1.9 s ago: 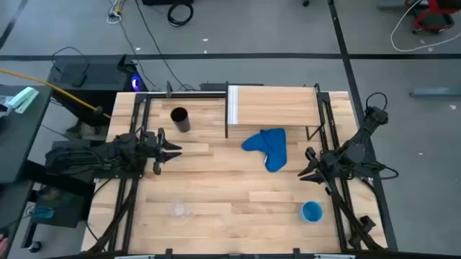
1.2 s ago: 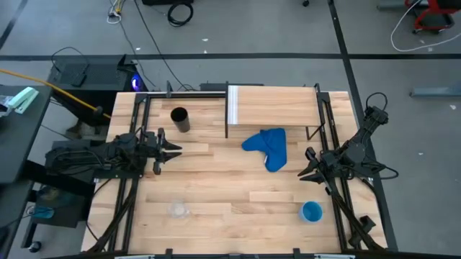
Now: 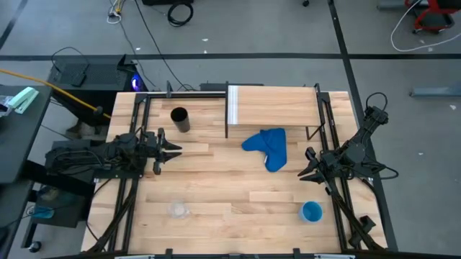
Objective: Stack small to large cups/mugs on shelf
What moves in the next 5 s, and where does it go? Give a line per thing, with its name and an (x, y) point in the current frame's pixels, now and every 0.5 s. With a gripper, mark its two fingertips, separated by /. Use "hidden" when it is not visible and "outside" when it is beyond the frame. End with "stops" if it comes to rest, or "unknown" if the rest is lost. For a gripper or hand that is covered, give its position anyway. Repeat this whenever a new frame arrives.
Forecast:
robot's left gripper: (182, 148)/(182, 153) (182, 148)/(182, 153) (182, 148)/(182, 153) (182, 148)/(182, 153) (173, 138)/(171, 142) (153, 129)/(151, 134) (153, 127)/(150, 131) (149, 116)/(147, 120) (147, 113)/(146, 117) (151, 115)/(150, 118) (153, 115)/(151, 119)
robot's right gripper: (300, 179)/(298, 176) (300, 179)/(298, 176) (300, 179)/(298, 176) (300, 179)/(298, 175) (313, 164)/(310, 161) (339, 135)/(335, 131) (344, 128)/(341, 124) (343, 113)/(340, 110) (332, 97)/(331, 95) (343, 78)/(342, 77) (321, 119)/(321, 116)

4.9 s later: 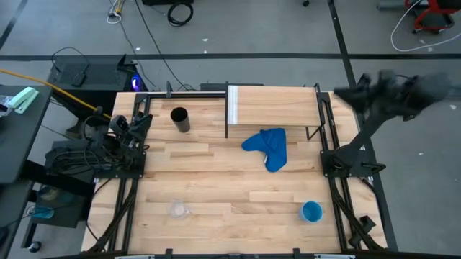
blue plastic cup: (310, 212) (310, 212) (310, 212) (310, 212) hidden hidden hidden hidden (303, 167) stops
robot's left gripper: (153, 115)/(151, 119) (153, 115)/(152, 119) (159, 118)/(157, 121) (161, 119)/(160, 122) (161, 119)/(160, 122) (162, 119)/(161, 122) (163, 120)/(162, 123) stops
robot's right gripper: (331, 99)/(331, 95) (321, 181)/(322, 178) (325, 205)/(326, 202) (319, 208)/(321, 203) (315, 205)/(318, 201) (312, 203)/(314, 199) (309, 190)/(309, 190) (306, 162)/(306, 162) (307, 161)/(307, 161) (306, 162)/(308, 160) (308, 160)/(311, 157)

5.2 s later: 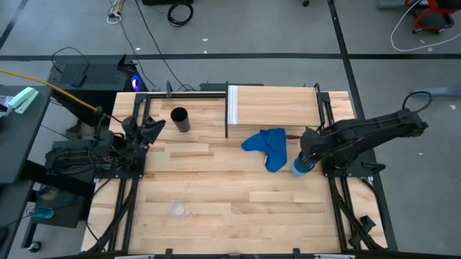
robot's left gripper: (165, 121)/(164, 124) (149, 110)/(148, 114) (128, 89)/(130, 90) (113, 76)/(116, 76) (137, 73)/(138, 74) (174, 71)/(174, 73) (151, 32)/(153, 33) (147, 66)/(150, 66) (169, 91)/(171, 92) (172, 111)/(175, 113) (171, 105)/(176, 107)
robot's right gripper: (306, 158)/(309, 156) (298, 138)/(300, 135) (299, 135)/(300, 132) (299, 135)/(301, 132) (299, 137)/(301, 134) stops

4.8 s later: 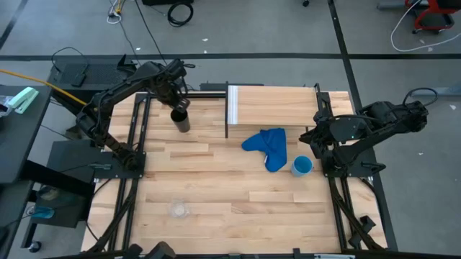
dark gray cup: (180, 119) (180, 119) (180, 119) (181, 123) (192, 130) (209, 139) (226, 148) (235, 153) (238, 156) (241, 160) (238, 161)
robot's left gripper: (172, 105)/(176, 108) (170, 110)/(175, 113) (170, 114)/(174, 116) (174, 116)/(174, 117) (183, 113)/(183, 113) (208, 122)/(208, 122) (224, 139)/(224, 139) (233, 144)/(233, 144) (240, 147)/(240, 147) (236, 149)/(236, 149) (234, 150)/(234, 150)

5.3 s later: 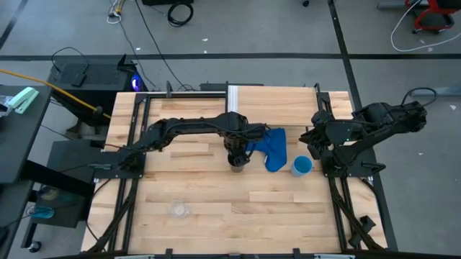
robot's left gripper: (233, 151)/(233, 151) (234, 151)/(234, 151) (234, 150)/(235, 153) (227, 145)/(229, 149) (214, 163)/(216, 167) (172, 198)/(172, 199) (163, 199)/(166, 202) (165, 200)/(171, 205) (167, 199)/(173, 203) (171, 202)/(175, 205) (174, 203)/(174, 203)

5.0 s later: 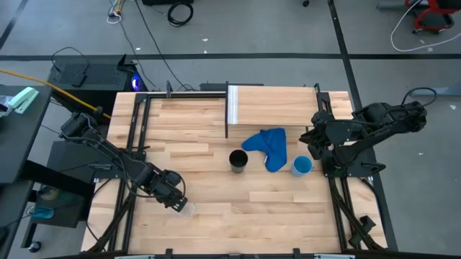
clear plastic cup: (184, 208) (202, 196) (227, 165) (249, 167) (256, 184) (259, 191) (259, 192) stops
robot's left gripper: (174, 203)/(174, 203) (191, 188)/(191, 188) (215, 152)/(215, 152) (241, 155)/(241, 155) (247, 175)/(247, 175) (251, 180)/(251, 180) (252, 180)/(252, 180) (250, 180)/(250, 180) (248, 181)/(249, 182) (251, 183)/(252, 184) (253, 183)/(255, 187)
robot's right gripper: (299, 140)/(301, 137) (300, 140)/(301, 137) (305, 140)/(307, 137) (311, 137)/(314, 135) (311, 137)/(314, 134) (308, 138)/(311, 135) stops

